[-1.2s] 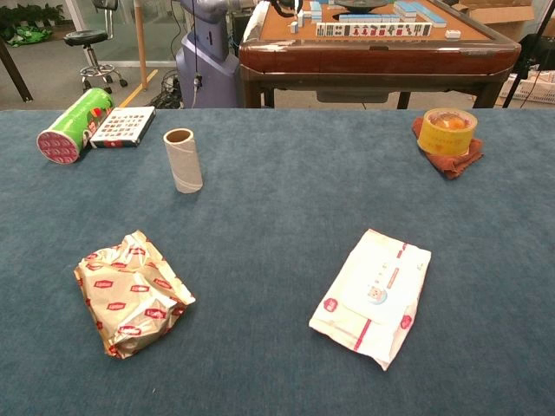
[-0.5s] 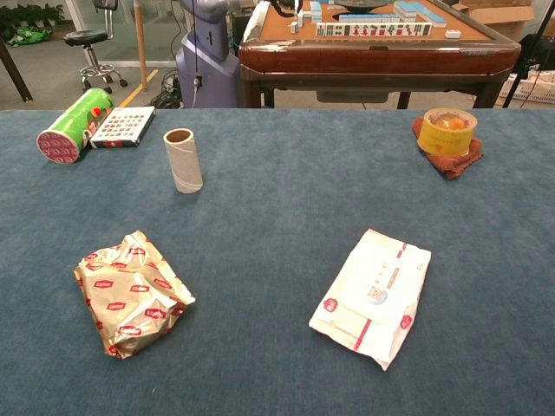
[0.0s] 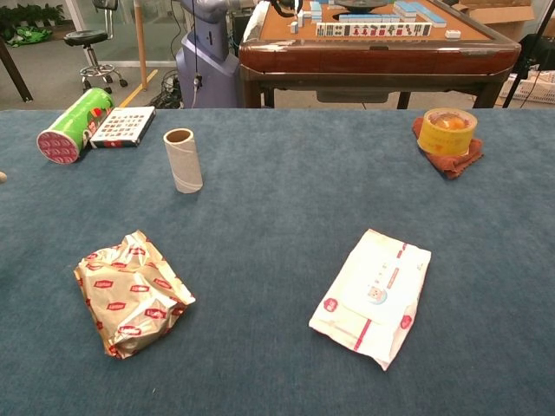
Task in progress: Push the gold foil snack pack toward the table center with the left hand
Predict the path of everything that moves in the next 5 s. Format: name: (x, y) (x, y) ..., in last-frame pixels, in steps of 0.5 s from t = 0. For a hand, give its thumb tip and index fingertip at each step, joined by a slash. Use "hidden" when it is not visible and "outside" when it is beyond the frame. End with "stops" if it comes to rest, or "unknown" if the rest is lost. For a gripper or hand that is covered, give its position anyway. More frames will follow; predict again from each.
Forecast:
gold foil snack pack: (132, 294) (132, 294) (132, 294) (132, 294) (132, 294) (153, 290) (165, 289) (165, 289) (165, 289) (183, 279) (195, 268)
left robot hand: (0, 282)/(5, 178) (3, 306)/(51, 204) (22, 308)/(85, 209) (54, 301)/(111, 205) (79, 296)/(132, 203) (110, 278)/(157, 189) (118, 279)/(168, 190) (109, 299)/(168, 203) (121, 313)/(183, 216) (154, 307)/(209, 210) (175, 296)/(225, 202)

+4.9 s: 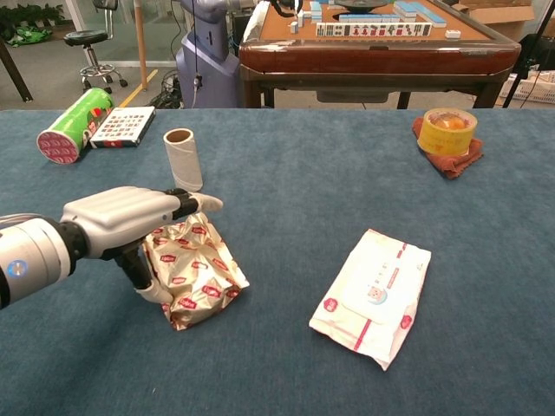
gold foil snack pack: (193, 270) (205, 256) (219, 242) (229, 232) (232, 225) (232, 225) (238, 222) (251, 215) (258, 212) stops
left robot hand: (172, 299)/(221, 205) (186, 283)/(238, 192) (202, 265)/(256, 178) (221, 252)/(272, 166) (224, 237)/(272, 152) (205, 233)/(257, 153) (212, 231)/(264, 153) (229, 224)/(280, 146) (217, 222)/(267, 138) (154, 233)/(207, 138) (7, 270)/(75, 166)

